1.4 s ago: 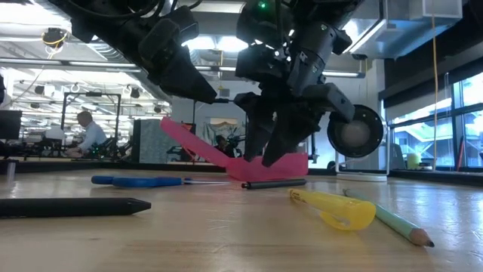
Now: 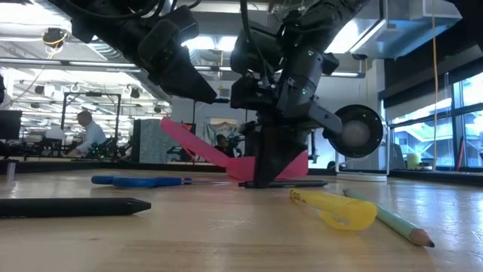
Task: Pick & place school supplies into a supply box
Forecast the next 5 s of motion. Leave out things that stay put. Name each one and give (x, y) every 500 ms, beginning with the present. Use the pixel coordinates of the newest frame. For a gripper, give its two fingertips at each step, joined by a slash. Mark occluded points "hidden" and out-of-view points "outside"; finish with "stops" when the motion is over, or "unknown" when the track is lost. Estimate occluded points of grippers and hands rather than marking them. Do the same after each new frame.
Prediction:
slim black pen: (283, 184) (276, 168) (270, 152) (265, 150) (264, 162) hidden hidden hidden hidden hidden hidden
robot's left gripper: (214, 101)/(215, 97) (215, 99)/(216, 96) (214, 100)/(215, 96) (212, 102)/(212, 98) (212, 103)/(211, 99) (211, 104)/(212, 98) (212, 102)/(213, 96) (198, 70)/(194, 66) (144, 118)/(145, 116) (142, 149)/(147, 149) (140, 151)/(145, 150)
robot's right gripper: (269, 190)/(266, 190) (263, 132)/(262, 133) (237, 104)/(239, 105) (240, 150)/(242, 151) (241, 161)/(243, 162) (240, 161)/(243, 162) (242, 138)/(248, 141) (282, 124)/(287, 125) (325, 131)/(326, 129) (336, 134)/(336, 136) (335, 136)/(335, 137)

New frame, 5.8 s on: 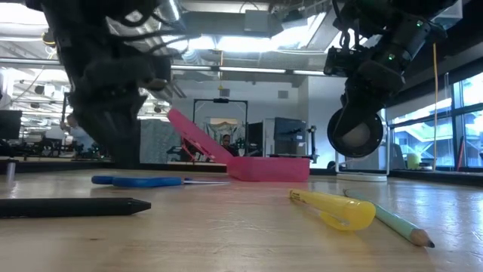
blue-handled scissors: (149, 181) (142, 179) (124, 175) (185, 108) (238, 52) (260, 38) (271, 40) (272, 39) stops
robot's left gripper: (128, 166)/(136, 166) (122, 190)/(128, 192) (105, 180)/(106, 180) (193, 103)/(194, 99) (217, 59)/(220, 61) (239, 57)/(243, 58) (247, 59)/(251, 61) (247, 58)/(251, 60) (253, 55)/(257, 57) (258, 51)/(263, 52) (257, 53)/(262, 55)
robot's right gripper: (336, 137)/(334, 137) (335, 136)/(333, 137) (335, 136)/(333, 137) (313, 74)/(311, 81) (322, 49)/(321, 56) (310, 13)/(306, 21) (278, 49)/(281, 54) (273, 44)/(278, 56) (273, 30)/(276, 43) (269, 32)/(271, 42) (267, 41)/(268, 44)

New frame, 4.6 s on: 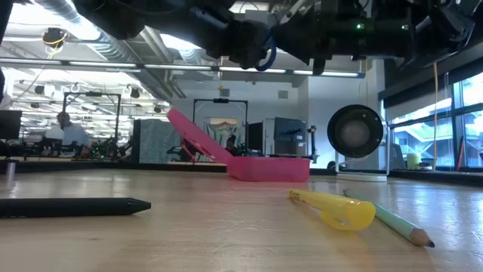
blue-handled scissors: (275, 35) (273, 37) (274, 39) (270, 72) (275, 94) (276, 118) (266, 141) (266, 144) (267, 146) hidden hidden
robot's left gripper: (258, 51)/(263, 52) (257, 53)/(262, 55) (251, 52)/(263, 57) (243, 34)/(255, 38) (230, 48)/(234, 39) (206, 52)/(198, 31) (191, 71)/(183, 53) stops
robot's right gripper: (268, 33)/(270, 42) (267, 40)/(268, 44) (269, 45)/(270, 48) (266, 75)/(268, 77) (281, 113)/(282, 115) (278, 112)/(278, 115) (269, 145)/(269, 148) (268, 149)/(269, 153) (268, 151)/(270, 155) (270, 152)/(272, 158) (269, 139)/(272, 144)

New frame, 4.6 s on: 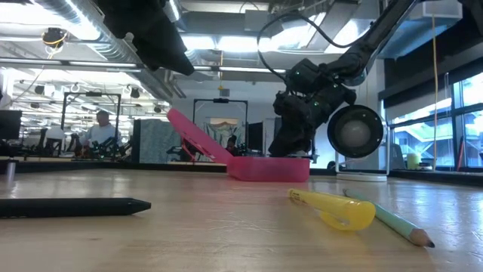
mint green pencil: (388, 218) (388, 218) (388, 218) (388, 218) (388, 218) (315, 209) (287, 196) (301, 165) (280, 128) (270, 133) (267, 157)
yellow highlighter: (336, 208) (336, 208) (336, 208) (336, 208) (336, 208) (277, 201) (224, 195) stops
robot's right gripper: (269, 151)/(272, 157) (269, 127)/(271, 132) (317, 104)/(303, 109) (349, 159)/(324, 156) (364, 201)/(334, 196) (364, 209)/(351, 207) (365, 209)/(361, 209) (376, 174)/(372, 174) (351, 130)/(348, 131) (310, 135)/(311, 135) (297, 163)/(299, 163)

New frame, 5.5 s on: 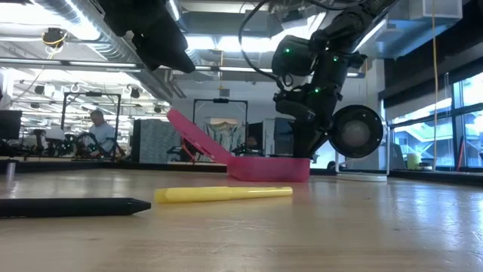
yellow highlighter: (223, 194) (223, 194) (223, 194) (223, 194) (227, 188) (250, 154) (272, 121) (274, 123) (269, 134) (272, 141) (272, 148)
robot's left gripper: (192, 69)/(185, 50) (192, 69)/(185, 50) (190, 71)/(183, 52) (186, 76)/(179, 58) (185, 77)/(179, 59) (184, 78)/(178, 60) (182, 79)/(176, 61) (165, 87)/(156, 69) (168, 87)/(159, 73) (172, 87)/(165, 74) (172, 86)/(166, 73)
robot's right gripper: (296, 163)/(299, 164) (283, 130)/(287, 131) (252, 95)/(241, 99) (229, 147)/(215, 147) (222, 207)/(208, 203) (222, 207)/(217, 205) (256, 131)/(252, 131) (265, 113)/(266, 113) (257, 132)/(260, 132) (262, 142)/(266, 143) (259, 148)/(263, 149)

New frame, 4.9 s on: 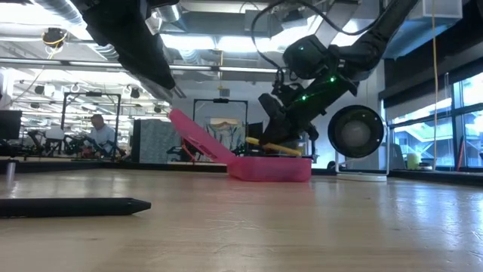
yellow highlighter: (273, 147) (268, 156) hidden hidden hidden hidden hidden hidden hidden hidden hidden
matte black pen: (68, 207) (68, 207) (68, 207) (68, 207) (68, 207) (68, 207) (69, 205) (106, 164) (179, 82) (219, 36) (233, 33)
robot's left gripper: (172, 86)/(166, 73) (172, 86)/(166, 73) (170, 78)/(160, 63) (168, 73)/(154, 56) (63, 166)/(30, 154) (36, 223)/outside (38, 226)/(29, 229) (87, 191)/(85, 191) (185, 71)/(185, 70) (225, 22)/(225, 21) (238, 14)/(237, 14)
robot's right gripper: (260, 143)/(263, 145) (258, 159)/(262, 160) (255, 158)/(264, 161) (253, 158)/(263, 160) (253, 160)/(263, 162) (252, 159)/(261, 161) (249, 155)/(259, 157) (245, 98)/(249, 105) (275, 72)/(271, 78) (279, 66)/(271, 71) (271, 23)/(264, 34)

